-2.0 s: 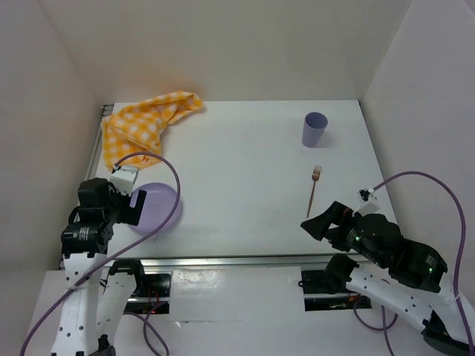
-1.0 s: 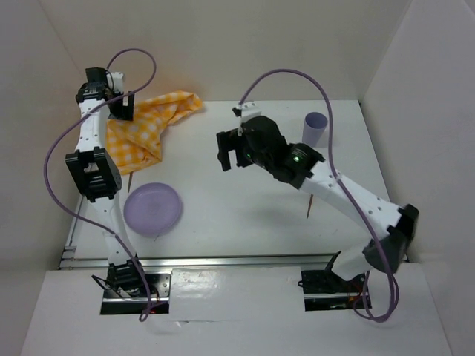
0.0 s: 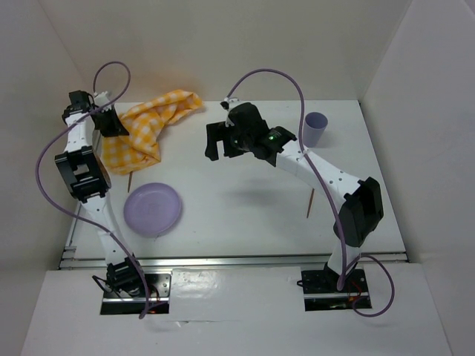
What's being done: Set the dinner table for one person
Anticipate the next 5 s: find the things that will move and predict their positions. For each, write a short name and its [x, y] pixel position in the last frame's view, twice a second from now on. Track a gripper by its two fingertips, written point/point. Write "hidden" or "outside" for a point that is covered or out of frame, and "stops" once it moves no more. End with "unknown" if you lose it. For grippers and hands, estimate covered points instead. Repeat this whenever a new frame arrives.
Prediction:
orange checkered cloth: [142, 128] [148, 105] [175, 117] [198, 161] [223, 175] [230, 177] [236, 178] [241, 180] [243, 180] [247, 185] [244, 187]
robot's left gripper: [129, 133]/[129, 133] [143, 73]/[143, 73] [160, 69]/[160, 69] [188, 95]/[188, 95] [184, 139]/[184, 139] [187, 132]/[191, 133] [171, 117]/[192, 126] [192, 150]/[210, 163] [190, 165]/[206, 176] [192, 171]/[209, 183] [187, 163]/[205, 173]
robot's right gripper: [207, 153]/[229, 148] [211, 156]/[234, 151] [236, 148]/[260, 142] [249, 148]/[275, 145] [253, 169]/[276, 172] [266, 172]/[288, 176] [282, 177]/[282, 177] [279, 171]/[297, 173] [277, 169]/[277, 169] [280, 174]/[280, 174] [279, 178]/[279, 178]

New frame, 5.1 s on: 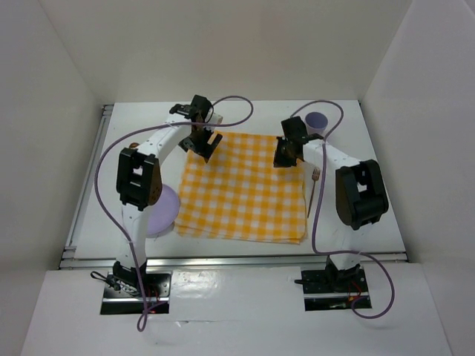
purple plate: [151, 209] [151, 209] [151, 209] [151, 209] [151, 209] [151, 209] [151, 209] [151, 209] [150, 214] [148, 216] [169, 198]
robot's left gripper: [188, 152]/[207, 162] [184, 183]/[202, 191] [183, 194]/[199, 204] [191, 142]/[210, 153] [202, 153]/[214, 160] [202, 151]/[217, 158] [178, 108]/[202, 118] [111, 169]/[138, 173] [106, 186]/[134, 188] [105, 188]/[133, 189] [105, 184]/[133, 185]
robot's right gripper: [275, 166]/[275, 166] [256, 149]/[256, 149] [252, 140]/[252, 140] [253, 140]/[253, 140] [268, 160]/[268, 160] [273, 172]/[273, 172] [243, 156]/[253, 157] [181, 201]/[190, 197] [177, 209]/[178, 209] [171, 206]/[172, 206] [194, 174]/[194, 174]

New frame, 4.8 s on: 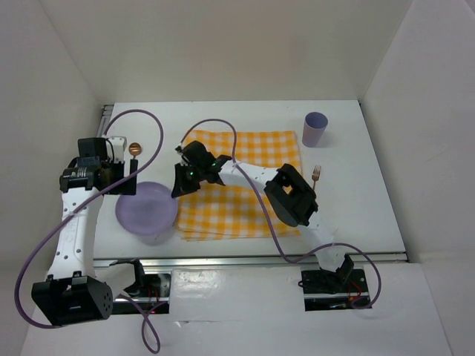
purple plate: [147, 208] [212, 178] [241, 187] [245, 186] stops
copper fork: [313, 189] [313, 189] [313, 189] [313, 189] [313, 189] [313, 189] [316, 182] [307, 162] [278, 147] [242, 151] [240, 147]
robot's left gripper: [104, 187]/[132, 189] [106, 175]/[134, 177] [116, 173]/[140, 175] [118, 170]/[142, 171] [118, 168]/[142, 169] [118, 166]/[142, 167] [118, 167]/[142, 168] [143, 143]/[164, 150] [223, 146]/[234, 163] [235, 160]/[247, 172] [233, 164]/[240, 171]
robot's right gripper: [173, 195]/[174, 195] [242, 166]/[243, 166] [267, 185]/[267, 185] [271, 184]/[272, 184] [285, 172]/[298, 176] [309, 183]/[318, 188] [314, 187]/[314, 187] [323, 166]/[323, 166] [283, 137]/[283, 137] [244, 148]/[244, 148] [240, 145]/[240, 145]

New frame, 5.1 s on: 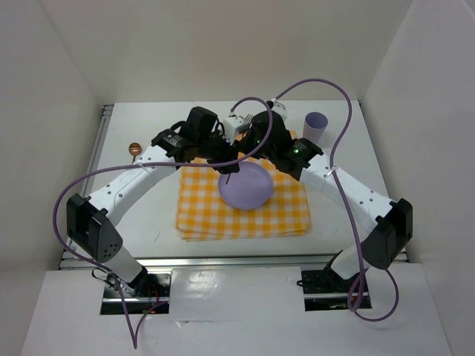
copper fork: [240, 146] [237, 145] [205, 151] [200, 175] [201, 178] stops
copper spoon: [132, 164] [132, 164] [132, 164] [132, 164] [132, 164] [132, 164] [132, 164] [132, 164] [132, 164] [134, 165] [140, 158]
robot's left gripper: [234, 165]/[239, 170] [232, 165]/[232, 165] [206, 171]/[206, 171] [205, 187]/[205, 187] [203, 191]/[205, 187] [197, 196]/[202, 191] [191, 180]/[196, 176] [127, 141]/[140, 139] [125, 160]/[137, 160] [132, 166]/[132, 166] [139, 165]/[139, 165]
robot's right gripper: [240, 144]/[240, 144] [238, 143]/[238, 143] [225, 140]/[239, 144] [229, 141]/[243, 144] [231, 142]/[246, 145] [234, 140]/[249, 142] [236, 137]/[252, 140] [231, 156]/[247, 156] [233, 159]/[249, 159] [233, 158]/[249, 158] [228, 167]/[243, 166]

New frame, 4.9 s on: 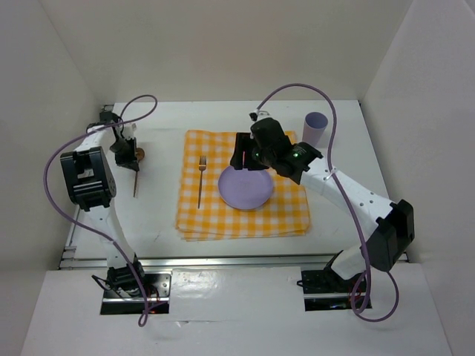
copper spoon: [137, 168] [152, 131] [171, 139] [174, 139] [184, 139] [261, 134] [281, 168] [283, 174] stops
robot's left gripper: [138, 169]/[138, 169] [160, 131]/[160, 131] [173, 141]/[173, 141] [174, 140]/[174, 140] [174, 142]/[181, 141] [150, 128]/[158, 127] [145, 147]/[153, 146] stops
robot's right gripper: [231, 162]/[247, 162] [185, 175]/[197, 170] [170, 169]/[178, 166] [172, 165]/[173, 165] [182, 165]/[182, 165] [252, 157]/[253, 157] [279, 189]/[280, 189] [282, 191]/[282, 191] [280, 191]/[280, 191] [283, 191]/[284, 192] [282, 195]/[284, 198]

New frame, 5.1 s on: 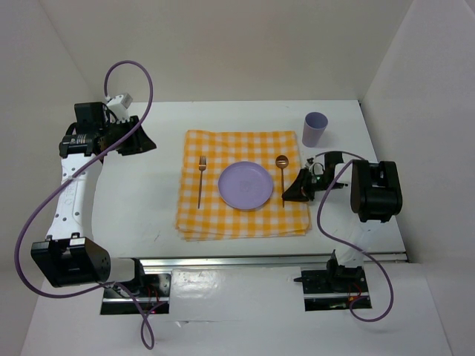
purple cup: [315, 129] [315, 129] [315, 129] [315, 129] [306, 124] [281, 116] [274, 131] [269, 136] stops
robot's left gripper: [148, 146]/[155, 145] [148, 146]/[156, 145] [145, 143]/[153, 142] [144, 145]/[152, 144] [144, 145]/[153, 144] [146, 145]/[154, 144] [146, 148]/[154, 146] [147, 149]/[155, 148] [147, 149]/[154, 147] [145, 148]/[153, 147] [113, 170]/[125, 170]
robot's right gripper: [283, 195]/[285, 198] [294, 168]/[304, 174] [321, 120]/[335, 127] [325, 123]/[331, 125] [329, 125]/[329, 125] [293, 111]/[293, 111] [286, 124]/[286, 124] [281, 129]/[282, 129] [279, 129]/[286, 129] [285, 111]/[308, 117] [321, 158]/[343, 172]

